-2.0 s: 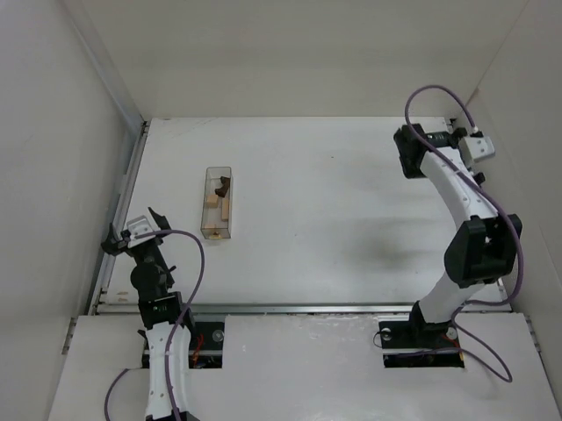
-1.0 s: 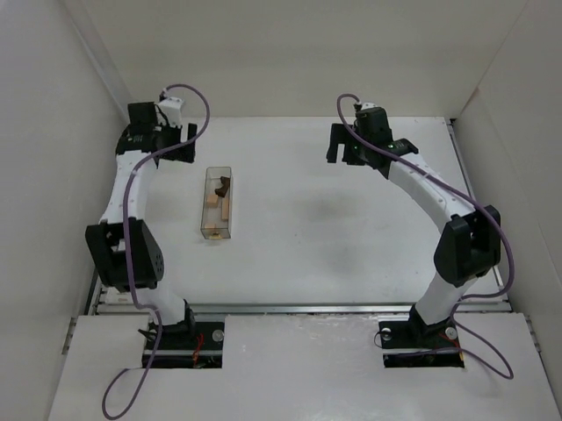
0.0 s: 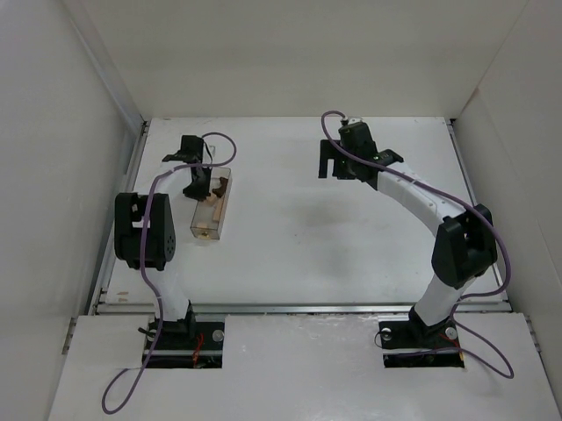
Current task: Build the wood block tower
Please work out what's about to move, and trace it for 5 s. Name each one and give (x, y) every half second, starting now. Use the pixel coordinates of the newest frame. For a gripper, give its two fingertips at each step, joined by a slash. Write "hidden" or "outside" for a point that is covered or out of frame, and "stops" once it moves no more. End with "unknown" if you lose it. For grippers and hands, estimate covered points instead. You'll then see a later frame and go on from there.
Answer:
clear plastic box: (212, 203) (214, 176) (224, 184) (224, 187) (225, 184) (237, 165) (232, 154) (208, 176) (215, 192) (201, 190) (201, 189)
dark brown arch block: (220, 187) hidden hidden (234, 170) hidden hidden (299, 163) stops
long light wood block: (218, 210) hidden hidden (235, 178) hidden hidden (257, 203) stops
small square light wood block: (210, 200) hidden hidden (229, 182) hidden (232, 203) (244, 219) stops
robot's left gripper: (201, 199)/(202, 199) (207, 167)/(209, 169) (224, 174)/(245, 193) (210, 161)/(237, 173) (216, 179)/(231, 185) (227, 159)/(239, 170) (225, 154)/(238, 165) (206, 179)/(220, 180) (210, 194)/(218, 190) (189, 191)/(208, 187) (177, 186)/(199, 183)
robot's right gripper: (321, 171)/(349, 172) (326, 174)/(354, 175) (327, 174)/(356, 174) (324, 175)/(352, 175) (323, 179)/(352, 178) (327, 178)/(355, 178) (336, 179)/(365, 182) (318, 174)/(346, 177) (309, 161)/(326, 173) (305, 162)/(317, 174) (299, 163)/(306, 171)

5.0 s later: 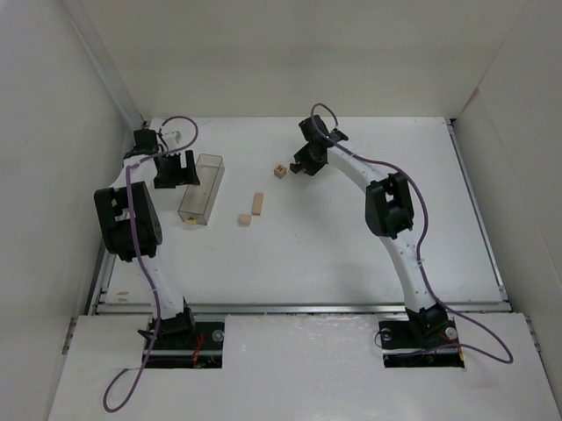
dark brown arch block: (299, 163) (299, 164) hidden (321, 194) (314, 196) (314, 196) (314, 196) (316, 194) (315, 188) (306, 181) (297, 174)
robot's left gripper: (177, 186)/(199, 183) (177, 173)/(198, 173) (204, 155)/(223, 161) (194, 154)/(215, 158) (192, 154)/(213, 158) (191, 154)/(213, 159) (193, 154)/(215, 159) (192, 155)/(214, 159) (195, 155)/(216, 160) (252, 143)/(266, 159) (276, 163)/(285, 175)
robot's right gripper: (299, 163)/(306, 171) (300, 165)/(302, 166) (321, 161)/(324, 160) (323, 195)/(325, 194) (300, 209)/(311, 198) (316, 177)/(333, 174) (315, 199)/(330, 201) (318, 202)/(329, 203) (325, 197)/(329, 197) (327, 167)/(331, 166) (304, 174)/(307, 171)

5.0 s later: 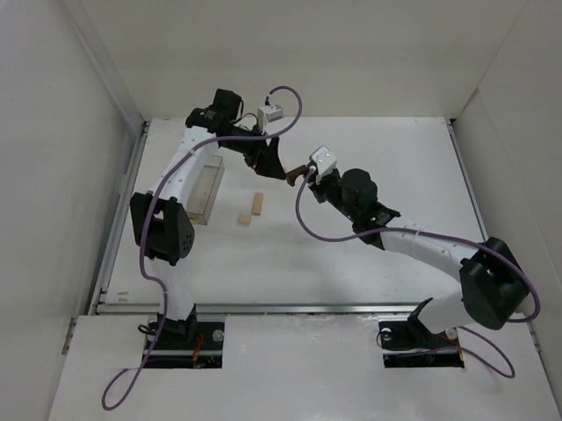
dark brown arch block: (297, 174) (294, 173) hidden hidden hidden hidden hidden hidden (306, 217) stops
robot's left gripper: (277, 165)/(286, 177) (288, 175)/(294, 184) (290, 179)/(293, 183) (282, 192)/(285, 199) (296, 199)/(297, 207) (305, 215)/(305, 223) (303, 209)/(304, 231) (285, 180)/(293, 208) (198, 168)/(228, 183) (190, 171)/(221, 180) (189, 174)/(221, 183)
robot's right gripper: (303, 174)/(306, 171) (297, 175)/(300, 173) (293, 181)/(307, 168) (329, 195)/(355, 181) (339, 202)/(365, 189) (339, 203)/(365, 190) (338, 203)/(365, 190) (328, 114)/(361, 106) (285, 125)/(308, 125) (270, 157)/(286, 168) (276, 164)/(287, 175)

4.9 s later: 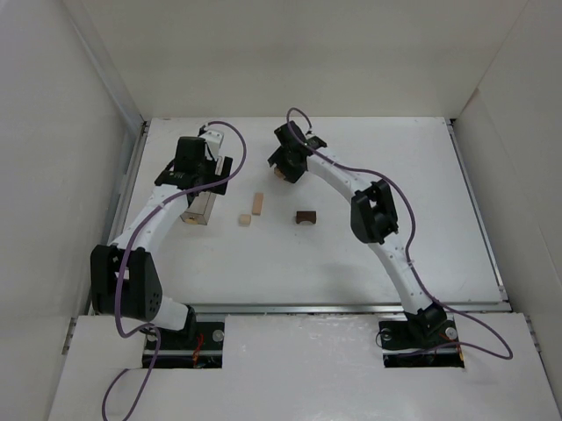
wooden cube with dark marking: (280, 171) (281, 173) (283, 174) (286, 176) (290, 176) (291, 176) hidden (306, 175) hidden (321, 173) (321, 174)
robot's left gripper: (189, 175)/(221, 183) (188, 173)/(219, 181) (187, 172)/(219, 181) (188, 171)/(220, 181) (189, 172)/(221, 181) (190, 172)/(222, 181) (204, 164)/(231, 179) (275, 137)/(290, 165) (300, 158)/(319, 180) (307, 167)/(317, 178) (313, 171)/(319, 178)
robot's right gripper: (274, 166)/(286, 178) (280, 167)/(286, 173) (284, 169)/(285, 170) (294, 173)/(297, 174) (285, 172)/(304, 172) (288, 179)/(296, 179) (294, 183)/(302, 179) (304, 188)/(310, 178) (308, 177)/(316, 168) stops

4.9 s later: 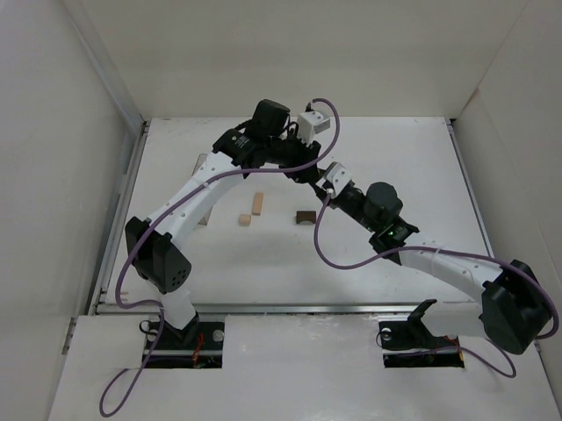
robot's left gripper: (313, 171)/(319, 177) (304, 175)/(308, 183) (304, 195)/(304, 203) (308, 209)/(308, 217) stops
robot's right gripper: (306, 179)/(314, 170) (311, 196)/(334, 171) (351, 196)/(381, 181) (355, 205)/(385, 193) (357, 206)/(387, 194) stops

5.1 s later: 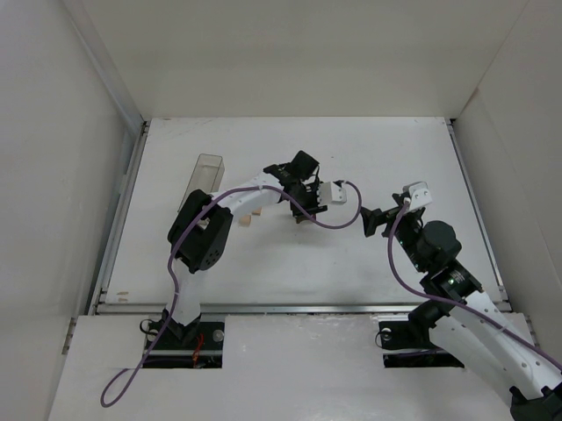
robot's left gripper: (309, 207)/(310, 216) (308, 206)/(310, 215) (306, 208)/(308, 216) (306, 206)/(308, 214) (305, 206)/(308, 214) (305, 206)/(308, 213) (303, 203)/(307, 214) (302, 202)/(308, 222) (306, 209)/(308, 219) (307, 212)/(308, 219) (306, 206)/(306, 229)

